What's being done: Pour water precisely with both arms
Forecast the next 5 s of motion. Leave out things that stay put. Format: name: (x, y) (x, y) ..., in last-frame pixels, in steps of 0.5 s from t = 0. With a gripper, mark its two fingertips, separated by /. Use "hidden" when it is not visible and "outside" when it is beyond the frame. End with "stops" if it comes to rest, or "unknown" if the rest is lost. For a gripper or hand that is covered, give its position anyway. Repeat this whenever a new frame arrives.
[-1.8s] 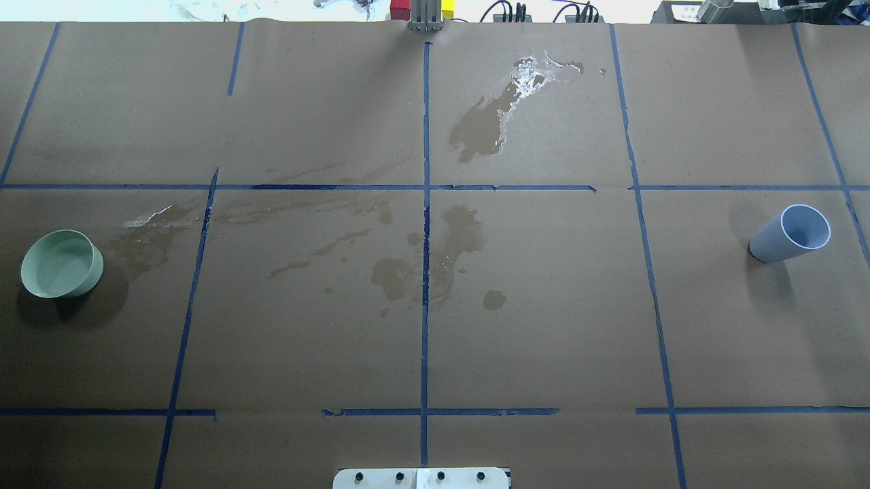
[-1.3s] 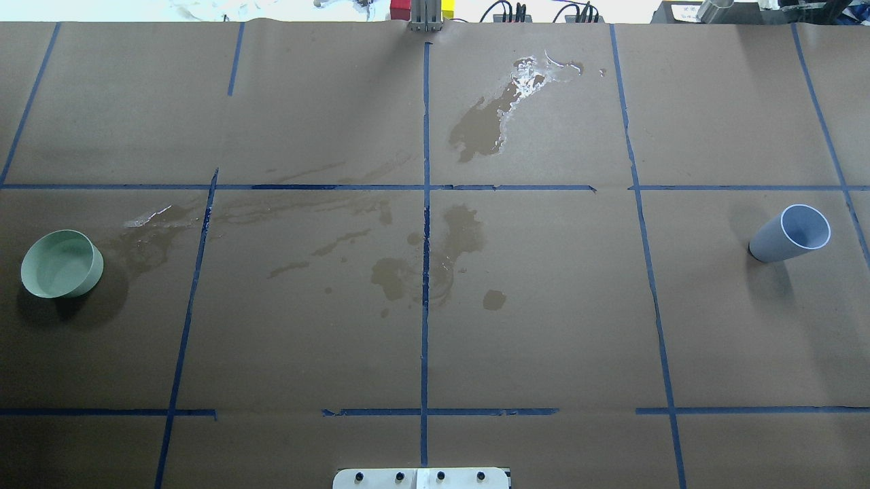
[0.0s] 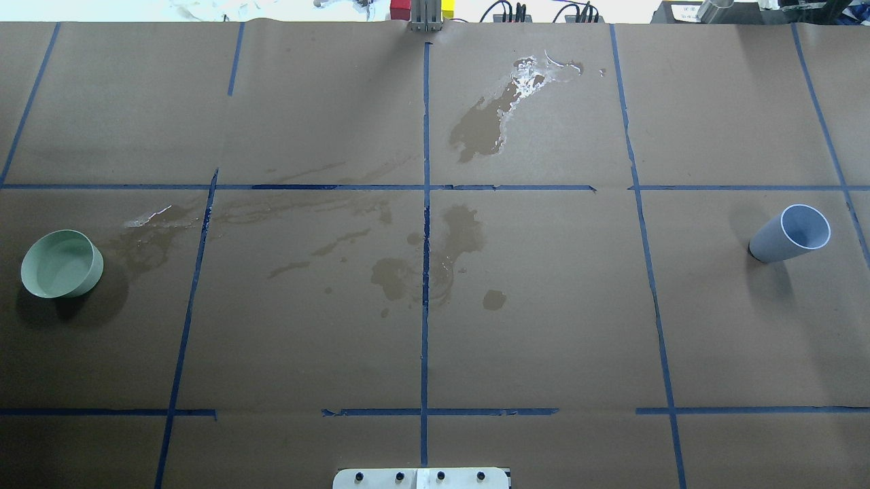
mint green bowl: (63, 264) (63, 264) (63, 264) (63, 264) (63, 264) (63, 264) (64, 265) (76, 256) (120, 233) (215, 232) (336, 249)
robot's left gripper: outside outside outside outside outside/(45, 264) (15, 268)/(47, 268) (22, 269)/(44, 269) (43, 262)/(44, 262) (80, 233)/(81, 233) (198, 235)/(199, 235) (320, 259)/(321, 259)

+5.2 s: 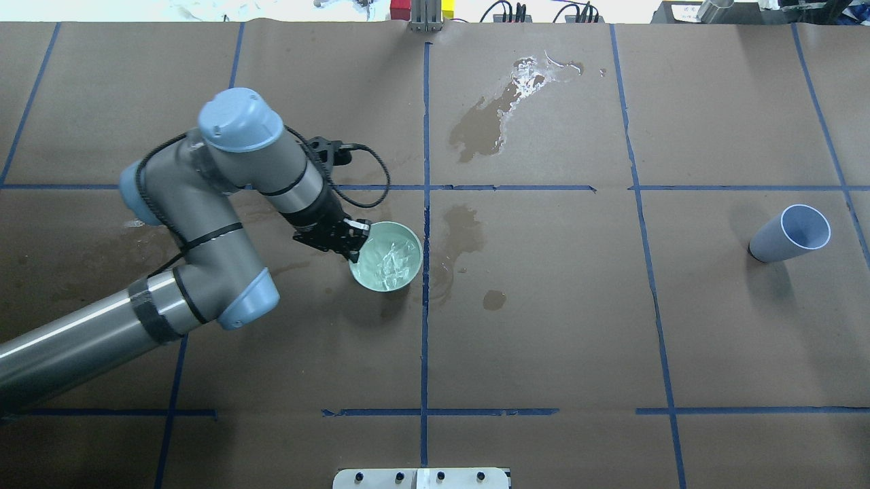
mint green bowl: (386, 257) (403, 250) (421, 244) stops
robot's left gripper: (352, 259)/(353, 259) (390, 244)/(391, 244) (396, 243)/(398, 243) (389, 244)/(401, 244) (370, 238)/(417, 235) (340, 238)/(391, 232) (322, 237)/(372, 231) (319, 235)/(369, 228) (312, 235)/(363, 228) stops
robot's right gripper: outside outside outside outside outside outside (819, 253)/(868, 253) (796, 262)/(849, 261) (788, 266)/(842, 264) (773, 262)/(827, 260) (757, 257)/(809, 256)

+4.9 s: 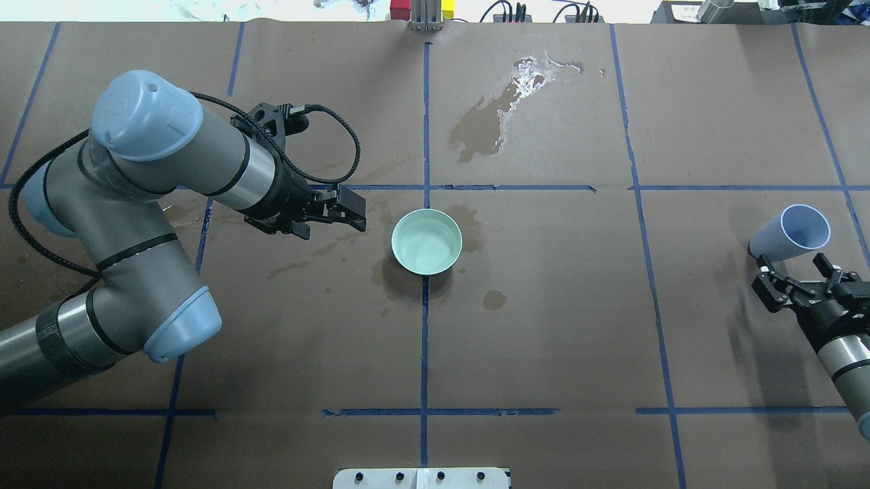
tall blue cup: (790, 234) (790, 234) (790, 234) (790, 234) (790, 234) (790, 232) (792, 227) (786, 202) (731, 173) (643, 147) (576, 172)
robot's left gripper: (311, 234)/(362, 226) (311, 233)/(362, 225) (310, 233)/(361, 225) (309, 233)/(360, 224) (309, 232)/(360, 224) (307, 233)/(358, 224) (307, 232)/(358, 224) (304, 233)/(355, 225) (298, 234)/(349, 225) (285, 238)/(336, 229) (281, 238)/(332, 229)
robot's right gripper: (760, 258)/(813, 257) (757, 255)/(808, 255) (757, 249)/(808, 250) (754, 239)/(805, 240) (756, 234)/(807, 236) (750, 226)/(801, 229) (757, 220)/(804, 222) (754, 195)/(801, 194) (693, 171)/(740, 162) (604, 147)/(651, 135) (535, 173)/(581, 156)

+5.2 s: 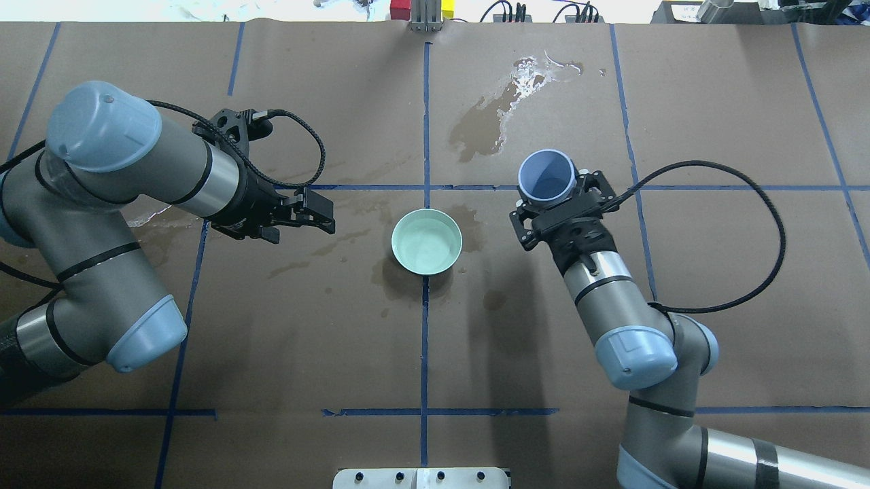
tall blue cup: (549, 183) (528, 191) (508, 200) (487, 208) (485, 205) (483, 203) (481, 202) (480, 200) (483, 207) (484, 212) (489, 211)
robot's right gripper: (521, 187)/(565, 165) (495, 203)/(535, 178) (478, 210)/(506, 180) (469, 214)/(486, 182) (472, 214)/(479, 180) (476, 211)/(474, 178) (478, 211)/(469, 179) (481, 209)/(466, 178) (472, 215)/(476, 183) (465, 214)/(494, 188) (461, 209)/(505, 194)

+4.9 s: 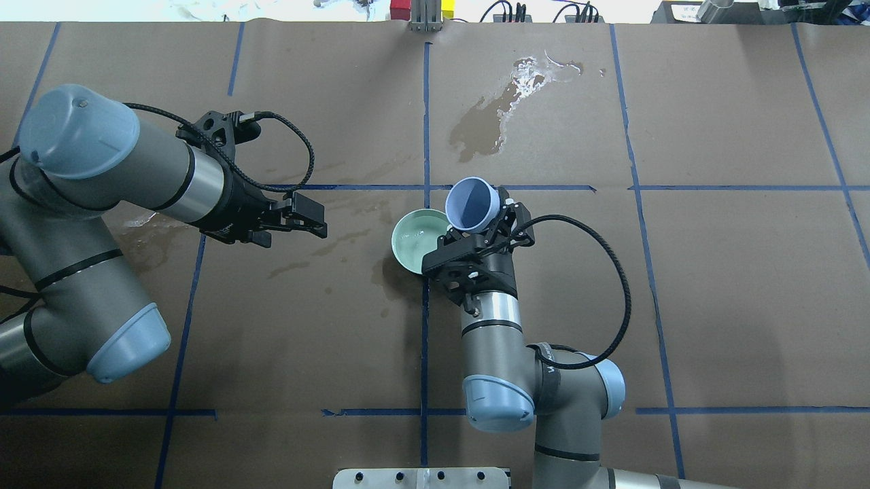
tall blue cup: (481, 208) (514, 220) (603, 224) (706, 227) (766, 229) (784, 226) (792, 222) stops
robot's right gripper: (460, 209)/(501, 191) (489, 215)/(535, 208) (570, 219)/(614, 216) (676, 218)/(720, 217) (737, 220)/(783, 219) (749, 220)/(793, 221) (755, 215)/(799, 217) (758, 212)/(801, 215) (763, 215)/(807, 218) (761, 218)/(813, 221) (769, 218)/(820, 221)

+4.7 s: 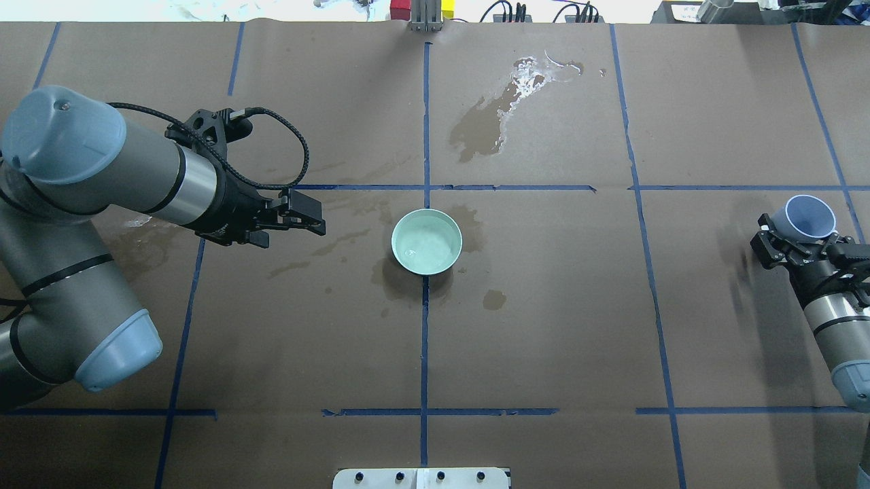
robot's left gripper: (271, 241)/(322, 229) (271, 242)/(323, 230) (271, 242)/(322, 230) (271, 242)/(322, 230) (272, 244)/(323, 233) (294, 254)/(345, 243) (341, 259)/(391, 249) (366, 251)/(415, 241) (376, 254)/(414, 246) (385, 257)/(408, 253) (390, 259)/(405, 256)
robot's right gripper: (763, 218)/(814, 221) (772, 219)/(823, 222) (781, 219)/(832, 222) (792, 214)/(844, 217) (802, 209)/(856, 211) (810, 190)/(866, 190) (830, 160)/outside outside outside outside outside

